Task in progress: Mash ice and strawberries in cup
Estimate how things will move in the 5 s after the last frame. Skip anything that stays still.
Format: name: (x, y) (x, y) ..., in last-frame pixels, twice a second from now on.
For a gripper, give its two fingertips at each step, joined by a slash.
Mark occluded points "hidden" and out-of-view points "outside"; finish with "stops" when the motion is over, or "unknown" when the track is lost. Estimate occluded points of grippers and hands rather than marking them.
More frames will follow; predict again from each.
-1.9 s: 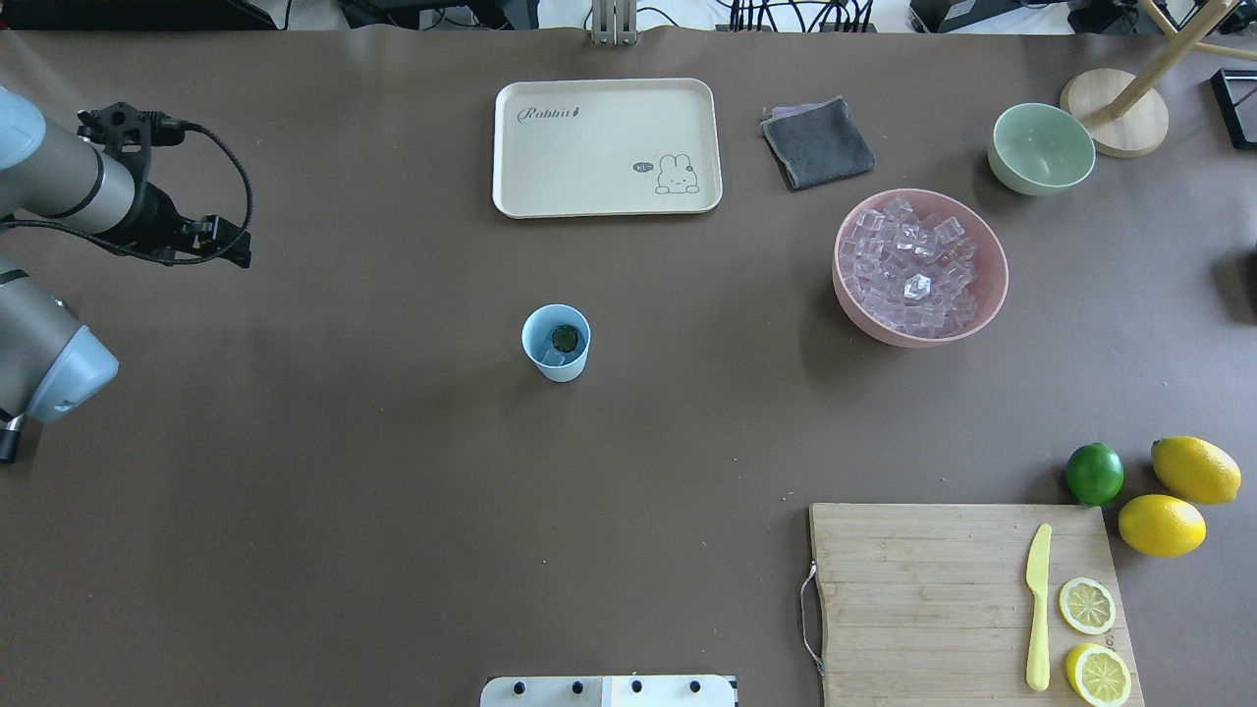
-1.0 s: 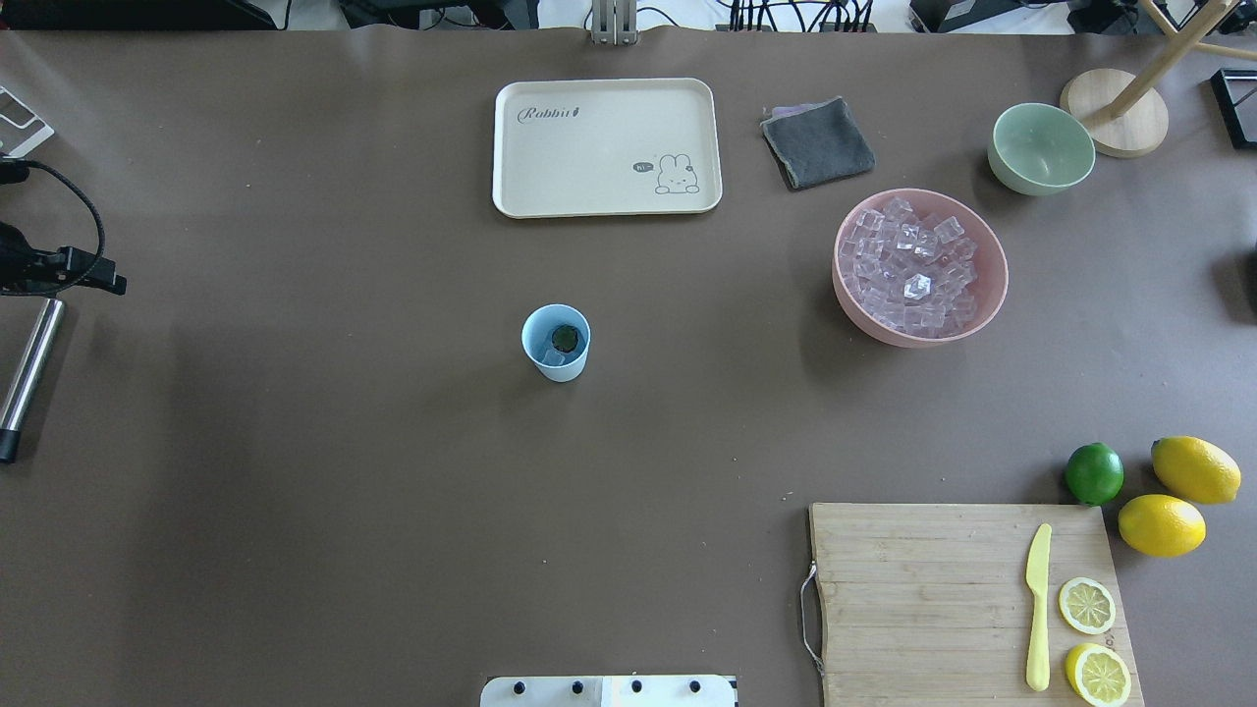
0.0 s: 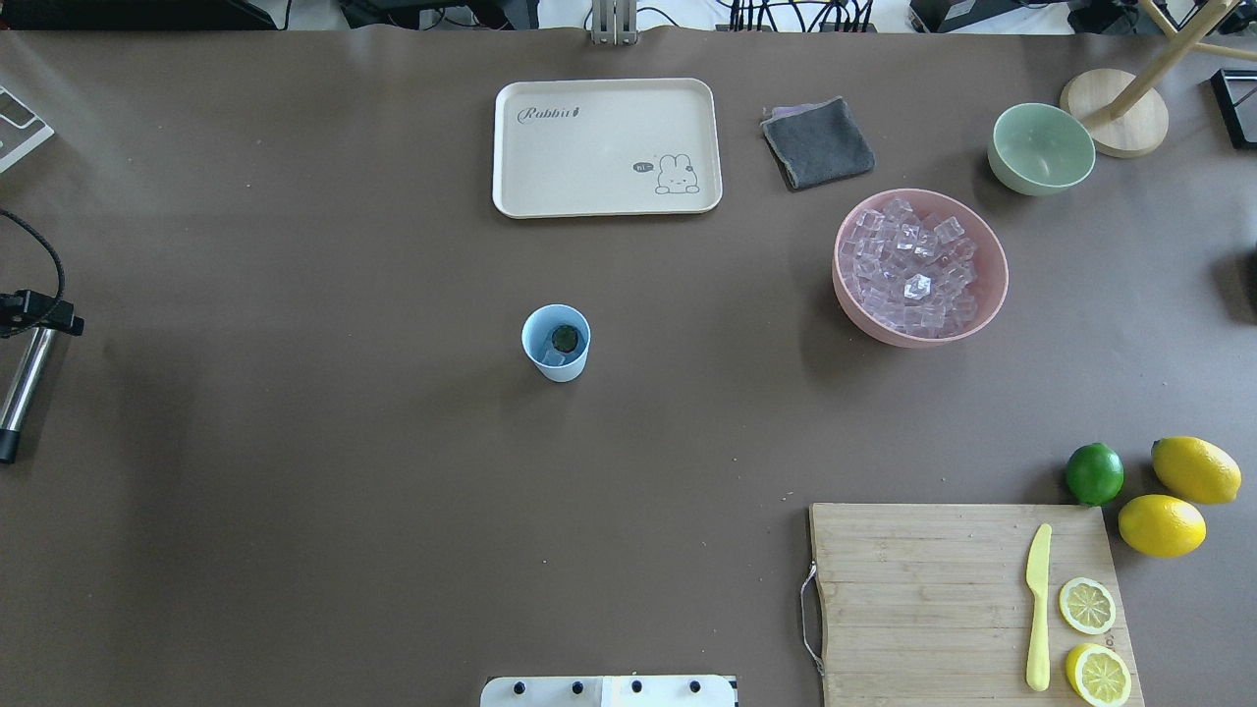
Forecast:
steel muddler with black tip: (28, 381) (34, 379) (40, 377) (62, 338) (127, 200) (234, 74) (385, 119) (460, 189) (533, 259) (546, 266) (545, 257)
robot's left gripper: (6, 328)/(73, 327) (8, 323)/(67, 323) (40, 321)/(62, 321) (61, 302)/(81, 303) (124, 139)/(146, 140) outside (356, 25)/(386, 26) (497, 144)/(525, 144) (520, 205)/(547, 205) (528, 222)/(555, 222) (519, 173)/(546, 174)

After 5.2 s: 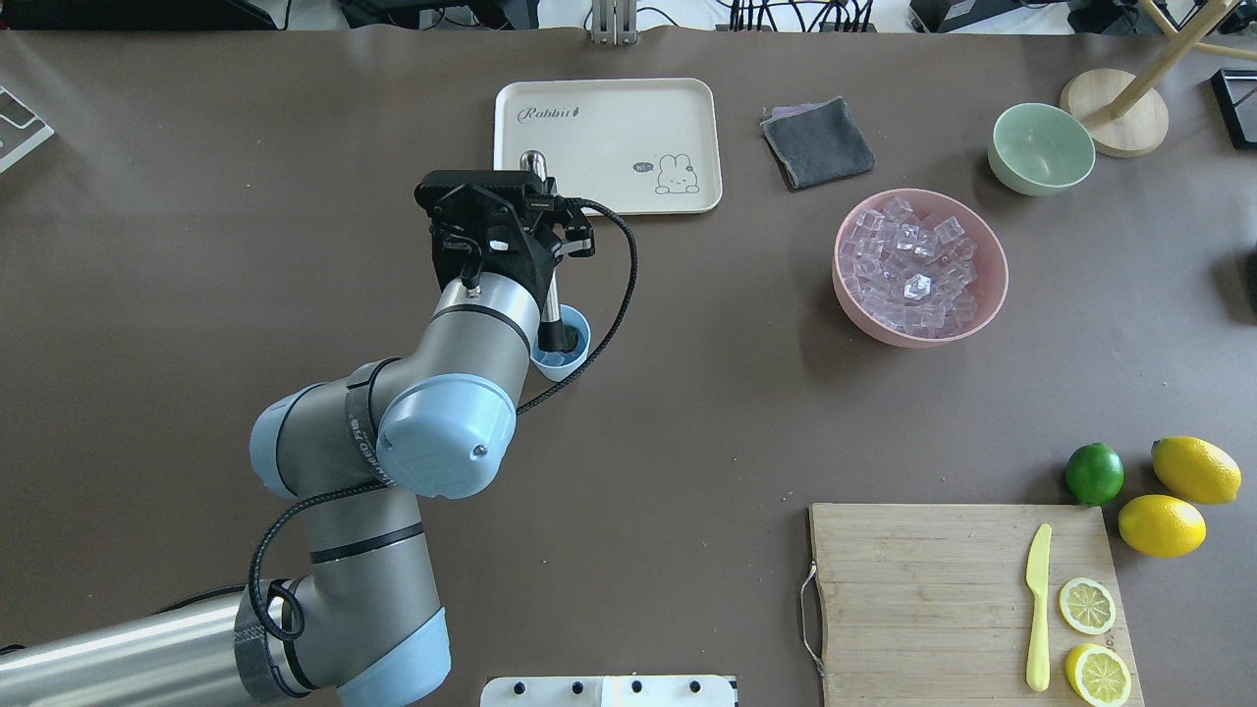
steel muddler with black tip: (544, 253) (552, 273) (554, 229) (418, 130) (212, 165) (80, 255) (1, 341) (22, 364) (44, 386) (66, 404) (84, 409)
robot's left gripper: (521, 186)/(548, 187) (527, 222)/(552, 222) (539, 159)/(566, 159) (400, 19)/(427, 18) (202, 89)/(227, 84) (71, 186)/(95, 179) outside/(16, 276) outside (19, 337)/(42, 335) (75, 344)/(97, 344) (66, 338)/(115, 339)

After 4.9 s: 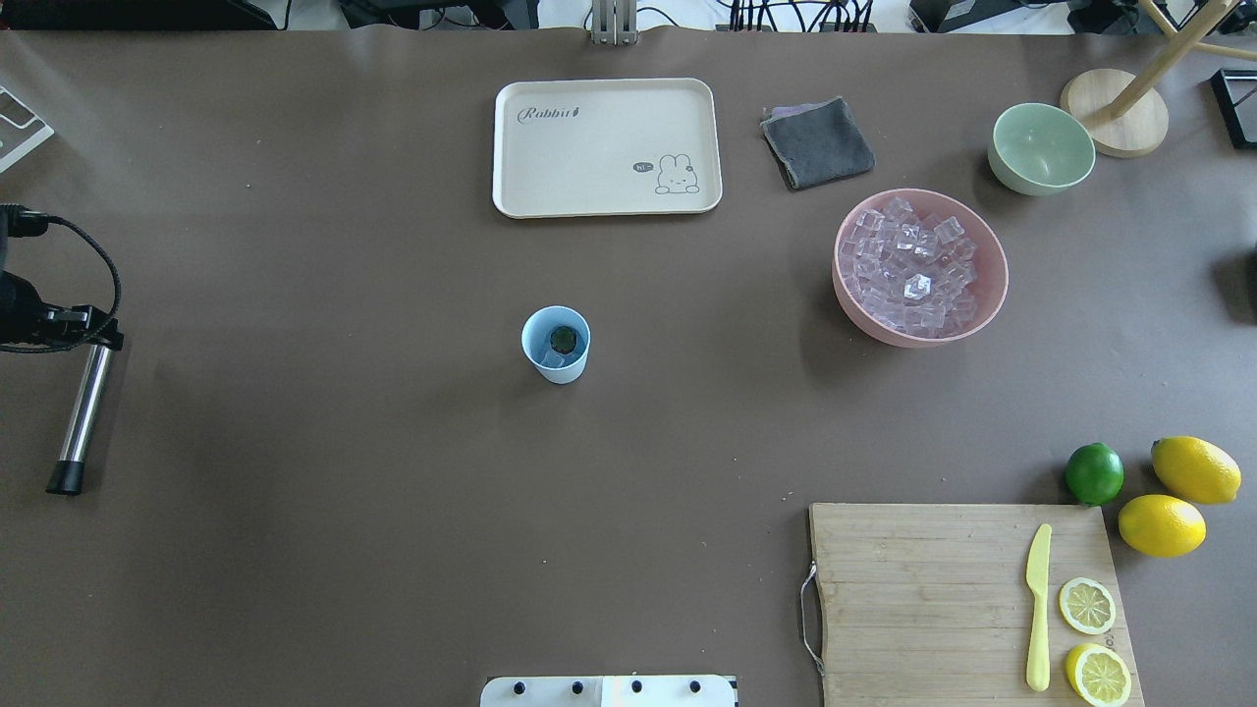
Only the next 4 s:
robot's left gripper: (75, 342)/(108, 342) (1, 285)/(71, 275) outside outside outside outside outside outside outside

